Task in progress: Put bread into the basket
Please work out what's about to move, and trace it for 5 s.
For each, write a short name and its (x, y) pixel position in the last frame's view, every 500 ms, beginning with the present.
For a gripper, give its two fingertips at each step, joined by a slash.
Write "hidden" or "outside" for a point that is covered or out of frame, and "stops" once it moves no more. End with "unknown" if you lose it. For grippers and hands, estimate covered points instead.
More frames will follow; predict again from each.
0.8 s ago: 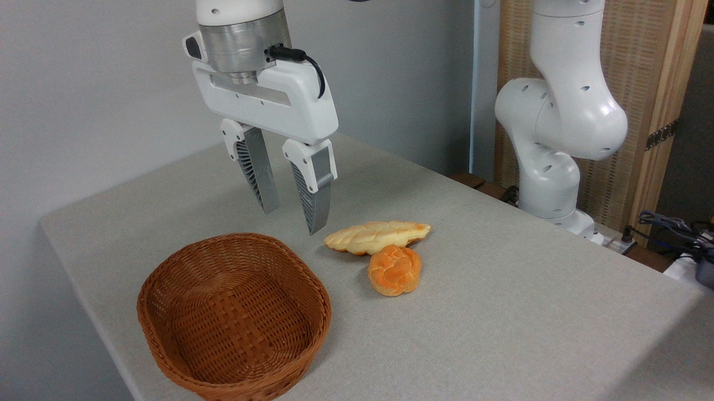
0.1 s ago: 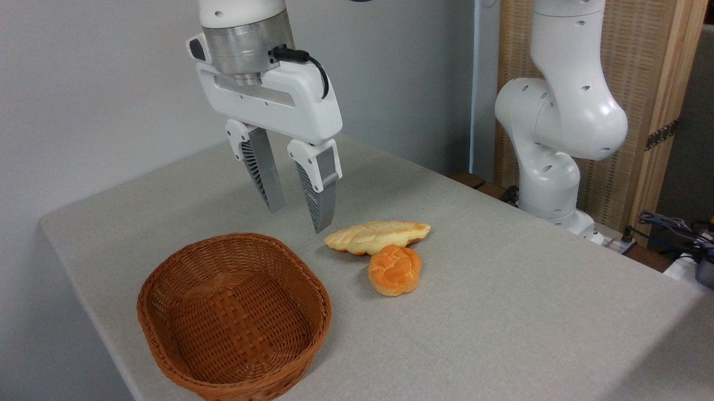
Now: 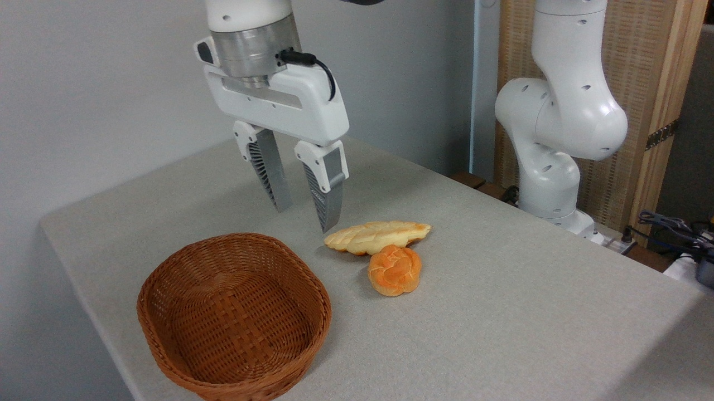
round orange bread roll: (394, 271) (394, 271) (394, 271) (394, 271) (393, 270) (393, 270) (389, 270) (339, 248) (258, 253) (222, 272) (219, 281)
white gripper with gray fingers: (281, 212)/(327, 232) (339, 213)/(382, 233) (383, 232)/(423, 252) (377, 249)/(417, 269) (373, 266)/(412, 286) (377, 269)/(408, 288) (376, 267)/(399, 285) (332, 242)/(351, 260) (253, 246)/(270, 264) (216, 266)/(233, 284) (215, 268)/(235, 287)

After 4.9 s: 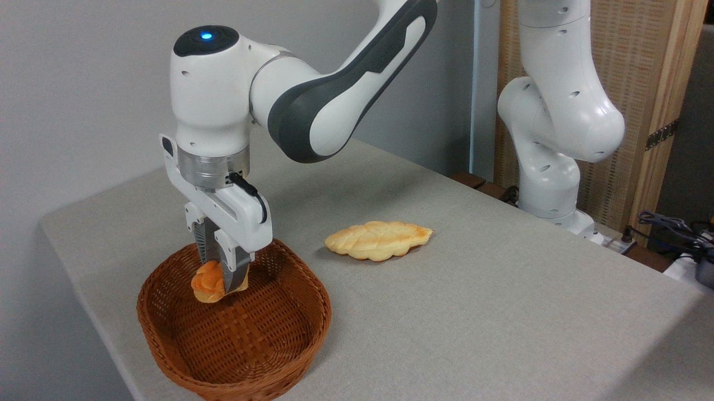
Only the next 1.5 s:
round orange bread roll: (219, 280) (218, 285) (218, 290) (218, 295)
white gripper with gray fingers: (212, 274)/(230, 293) (229, 244)/(254, 265) (245, 215)/(278, 238) (262, 185)/(302, 211)

